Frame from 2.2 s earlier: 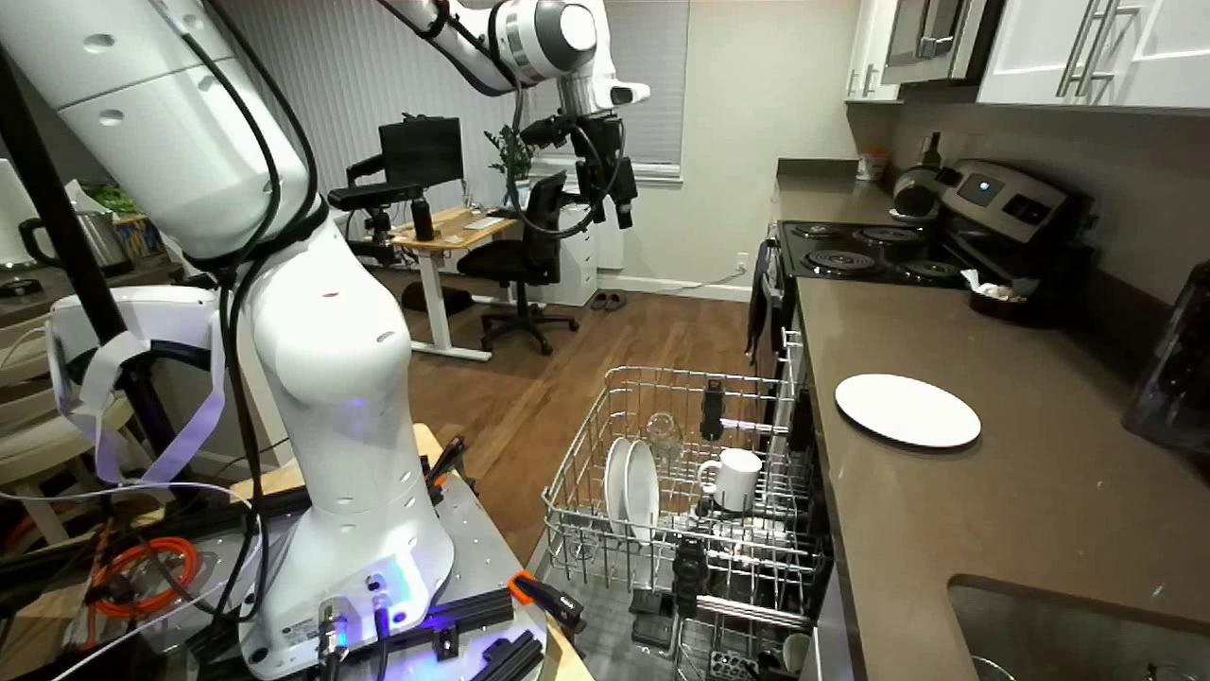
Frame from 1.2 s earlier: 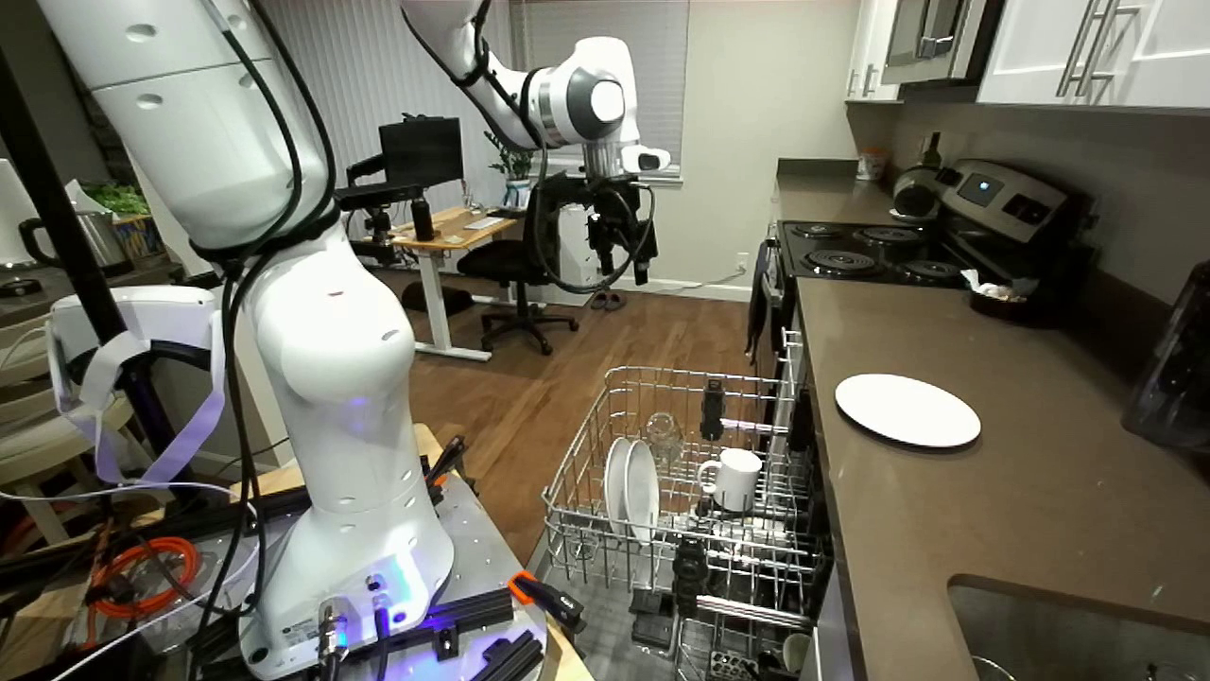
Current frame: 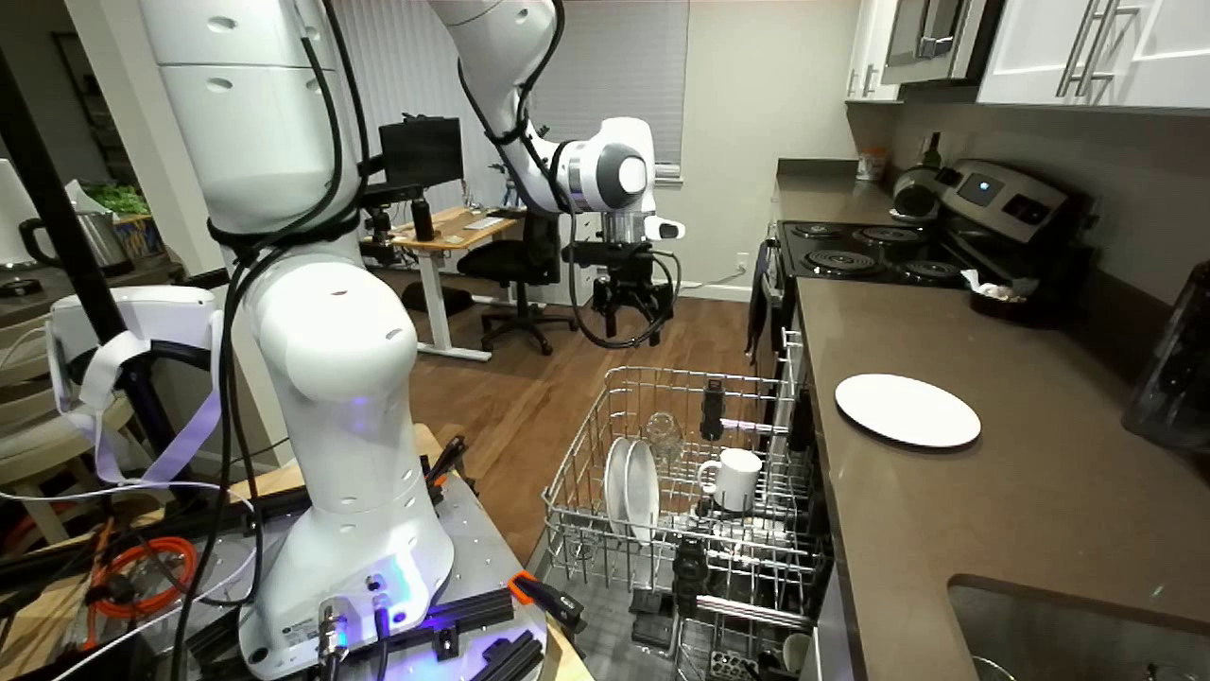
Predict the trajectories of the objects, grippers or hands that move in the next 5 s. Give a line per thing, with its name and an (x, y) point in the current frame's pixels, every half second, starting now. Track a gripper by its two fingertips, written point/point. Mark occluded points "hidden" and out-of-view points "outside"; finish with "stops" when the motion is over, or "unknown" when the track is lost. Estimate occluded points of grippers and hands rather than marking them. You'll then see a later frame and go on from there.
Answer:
gripper: (653, 345)/(614, 338) (680, 378)/(638, 372) (676, 406)/(636, 397) (650, 432)/(610, 420) (647, 442)/(606, 429) (648, 450)/(607, 438) (662, 458)/(619, 446) (670, 466)/(627, 455) (654, 468)/(627, 461) (638, 464)/(631, 461) (641, 464)/(637, 463)

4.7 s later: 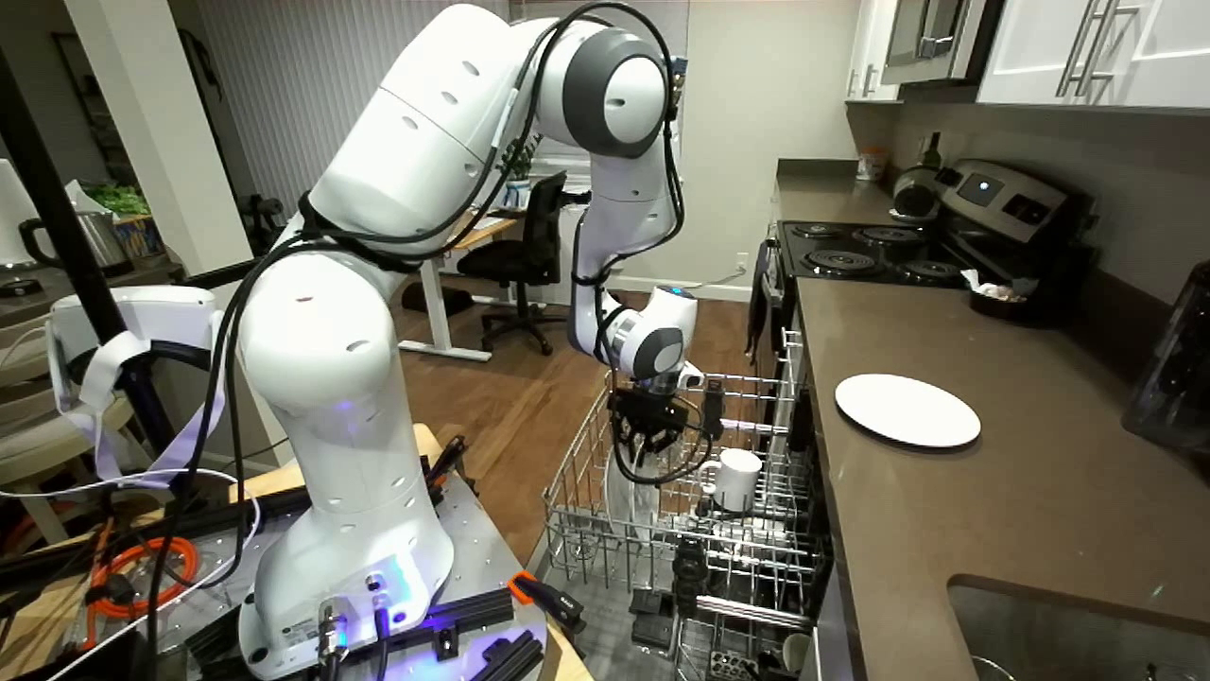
white plate: (643, 492) (645, 486) (647, 477) (650, 468) (657, 450) (670, 433) (683, 420) (697, 408) (700, 412) (725, 390) (747, 365)
gripper: (639, 465)/(632, 462) (641, 460)/(638, 459) (642, 447)/(639, 446) (644, 436)/(641, 435) (646, 418)/(642, 417) (655, 392)/(651, 392) (666, 381)/(663, 382) (674, 375)/(671, 376) (674, 379)/(671, 380) (694, 363)/(691, 365) (711, 341)/(708, 343)

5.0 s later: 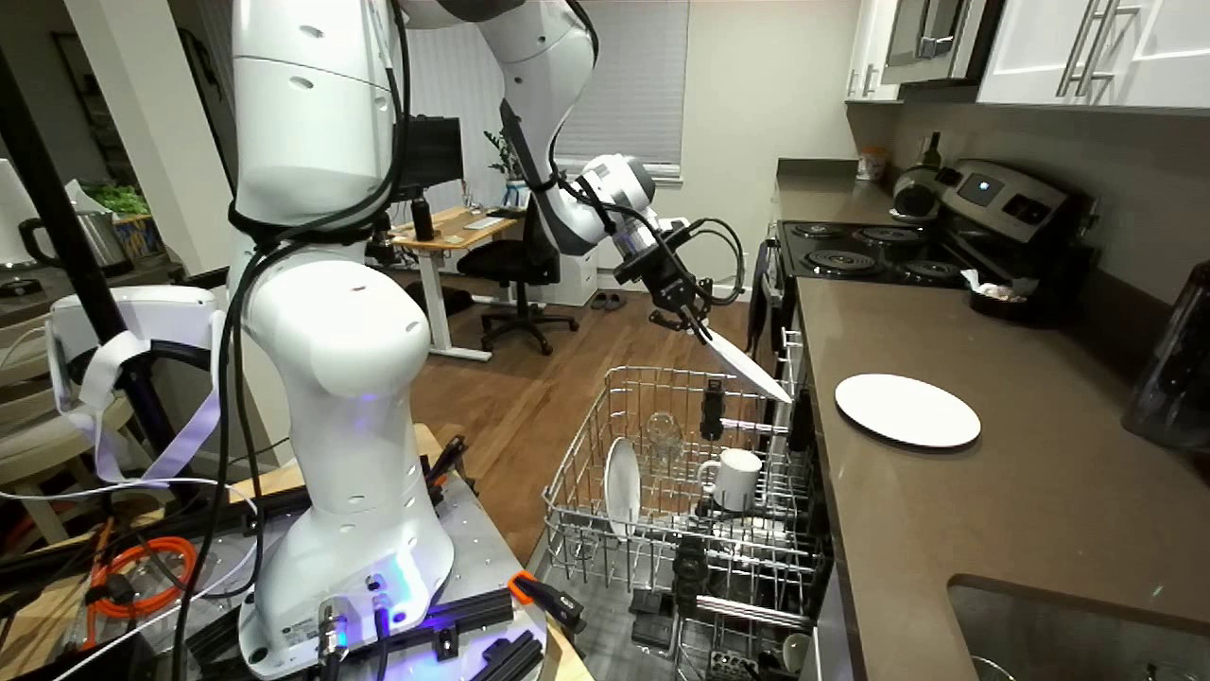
white plate: (747, 365) (772, 338) (791, 322) (804, 322) (816, 321) (830, 319) (847, 325) (868, 344) (877, 371) (893, 381) (909, 392)
gripper: (711, 341)/(708, 343) (731, 318)/(729, 320) (753, 301)/(751, 304) (768, 308)/(765, 311) (766, 316)/(764, 319) (777, 319)/(775, 322) (804, 309)/(801, 312) (821, 332)/(818, 335) (831, 354)/(828, 357) (846, 376)/(843, 378) (857, 375)/(854, 377)

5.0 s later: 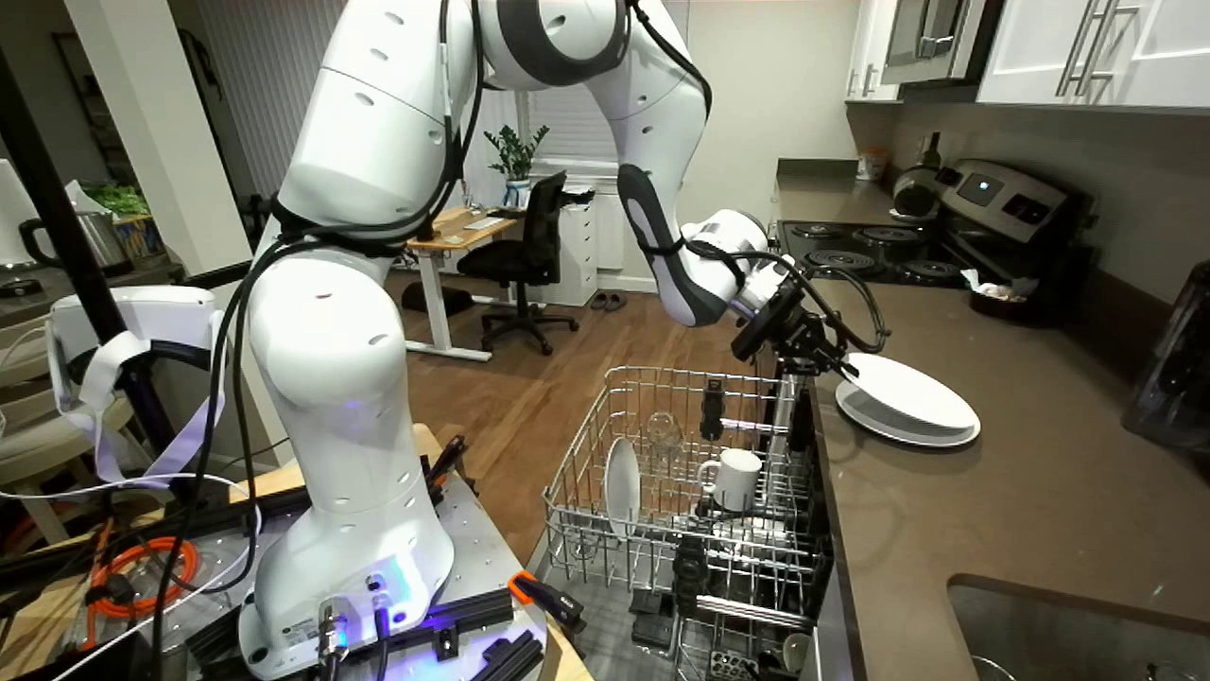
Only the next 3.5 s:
gripper: (857, 375)/(854, 377) (865, 378)/(862, 380) (870, 368)/(855, 380) (860, 366)/(836, 383) (852, 360)/(825, 378) (827, 341)/(791, 362) (765, 331)/(734, 348) (734, 315)/(692, 338)

